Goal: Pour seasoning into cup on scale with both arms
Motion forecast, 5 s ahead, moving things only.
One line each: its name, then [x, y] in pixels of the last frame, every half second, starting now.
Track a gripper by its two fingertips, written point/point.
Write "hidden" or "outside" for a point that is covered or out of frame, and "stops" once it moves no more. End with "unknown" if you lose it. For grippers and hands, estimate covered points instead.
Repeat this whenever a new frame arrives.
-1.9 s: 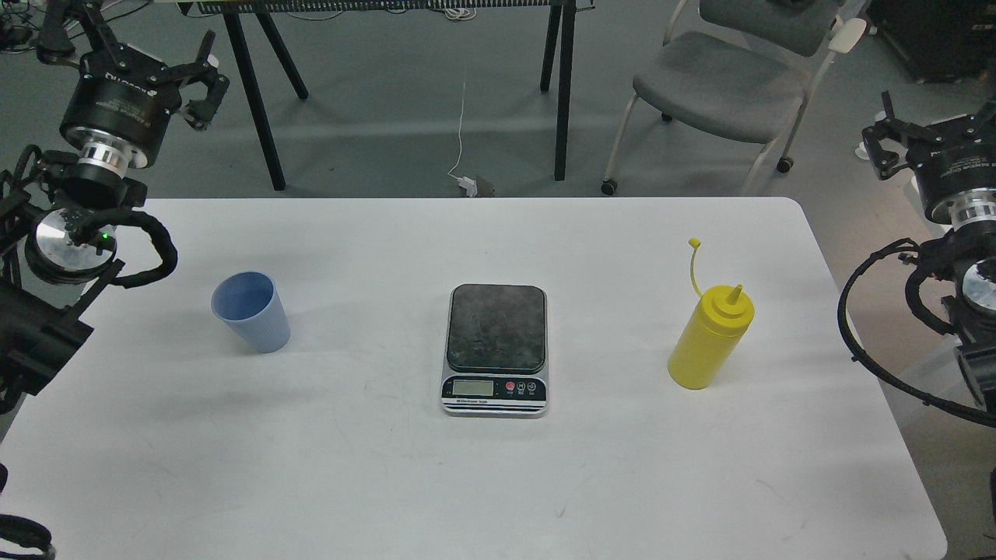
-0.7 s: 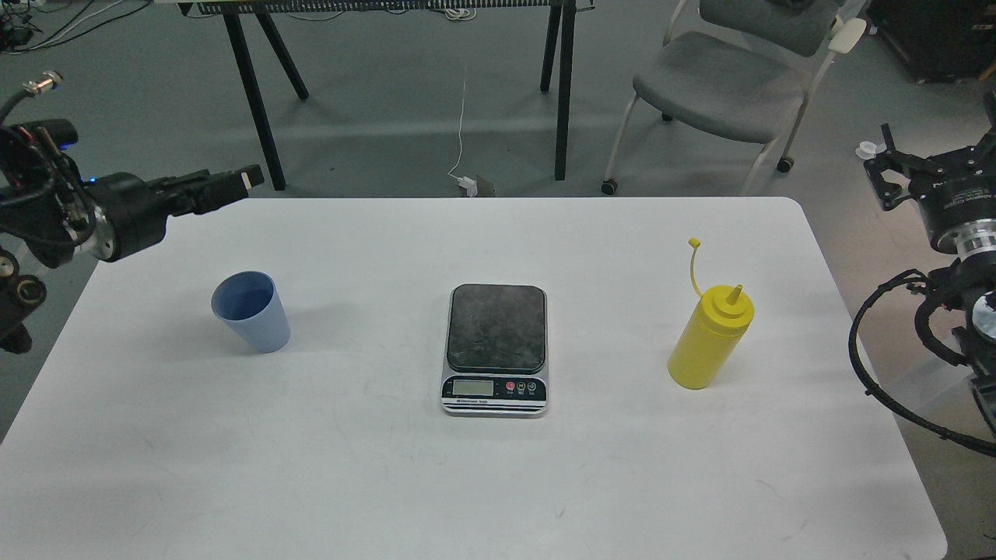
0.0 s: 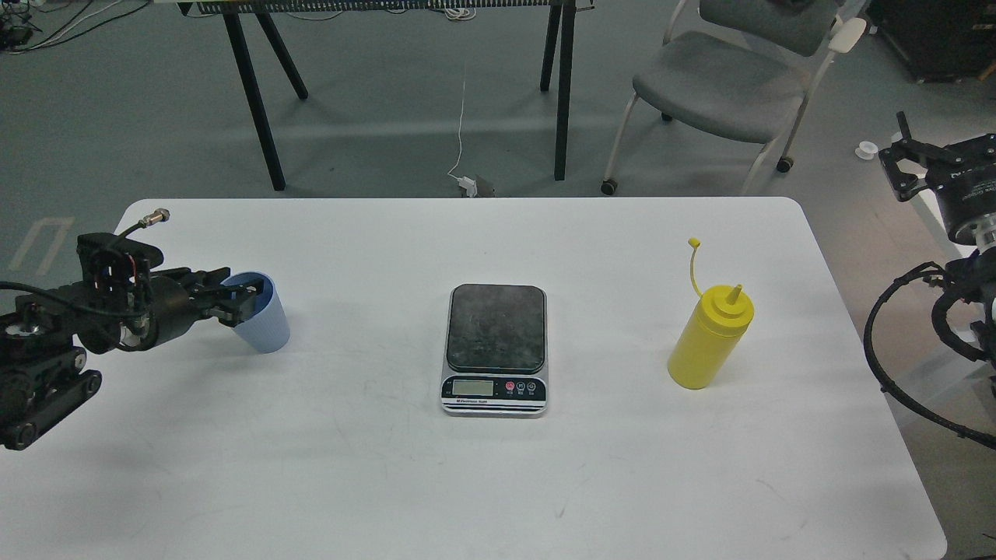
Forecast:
blue plastic cup: [255, 311] [280, 291] [421, 286] [495, 302] [481, 305] [487, 300] stops
robot's left gripper: [254, 281]/[235, 274] [263, 279]/[262, 279] [444, 222]/[442, 221] [488, 283]/[485, 278] [482, 295]/[468, 280] [527, 275]/[489, 248] [484, 7]/[474, 75] outside/[320, 26] outside/[283, 50] outside/[279, 51] [211, 0]/[284, 56]
robot's right gripper: outside/[909, 109] outside/[908, 119] outside/[954, 123] outside/[973, 131] outside/[974, 130] outside/[976, 134] outside/[909, 219] [853, 339]/[777, 360] [773, 364]/[705, 380] [751, 337]/[686, 354] [746, 302]/[699, 312]

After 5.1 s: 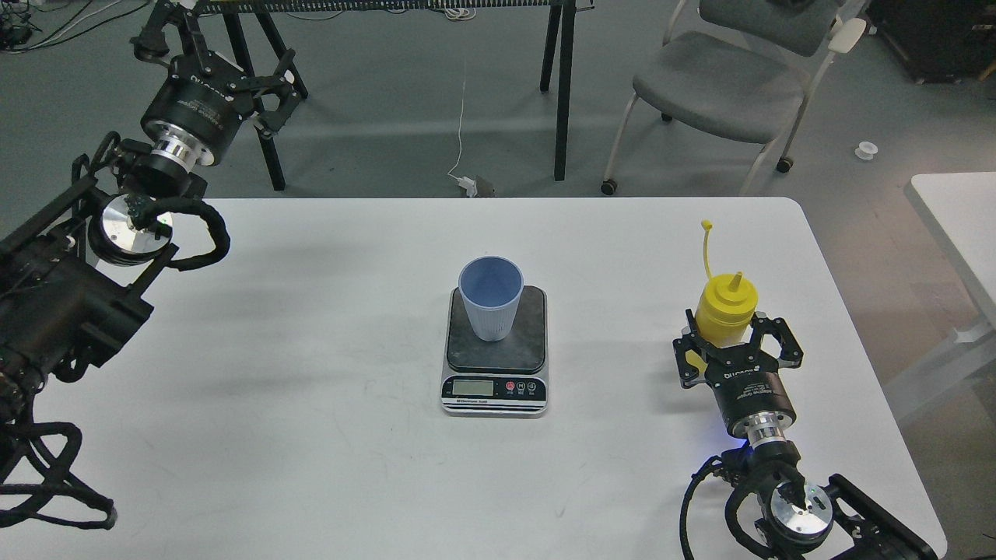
yellow squeeze bottle: [721, 324] [707, 192] [634, 145] [533, 139] [472, 158] [540, 138] [639, 90] [743, 142] [735, 240] [718, 294] [729, 312]
robot's left gripper: outside/[286, 52] outside/[262, 35] [173, 3]/[252, 58] [176, 57]/[250, 106] [175, 57]/[249, 106] [174, 55]/[249, 104] [175, 51]/[250, 100] [176, 52]/[251, 102] [184, 55]/[257, 105] [188, 51]/[260, 102] [194, 48]/[267, 99]
robot's right gripper: [739, 297]/[697, 305] [726, 167]/[690, 187] [570, 99]/[569, 125] [447, 145]/[469, 143] [442, 190]/[464, 177] [462, 175]/[485, 164] [604, 49]/[607, 80] [756, 115]/[719, 143] [748, 216]/[711, 227] [737, 274]/[698, 285] [751, 297]/[687, 314]

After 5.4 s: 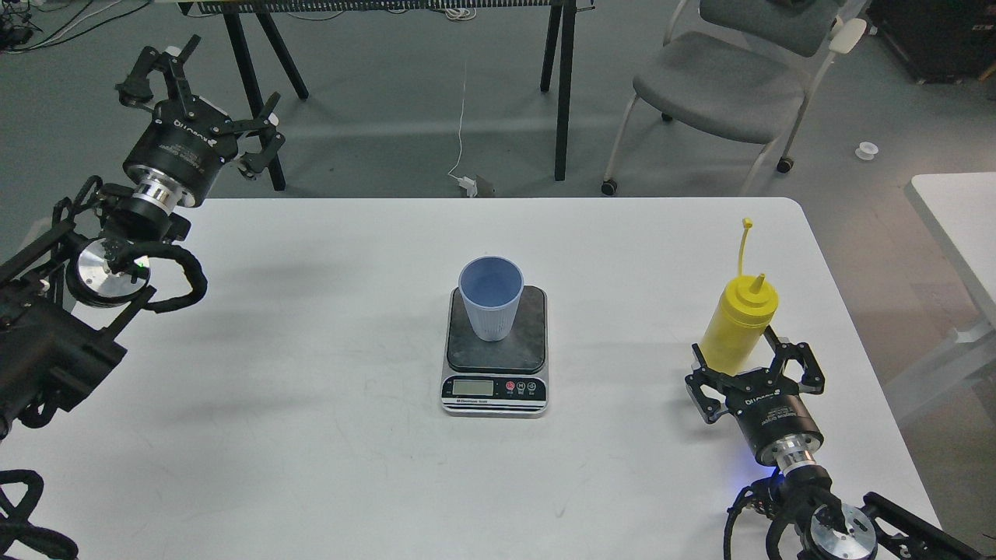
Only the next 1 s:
robot's left gripper: [197, 41]/[270, 94] [197, 34]/[272, 87] [155, 64]/[235, 108]
robot's right gripper: [770, 335]/[705, 353] [899, 359]/[825, 382] outside/[987, 167]

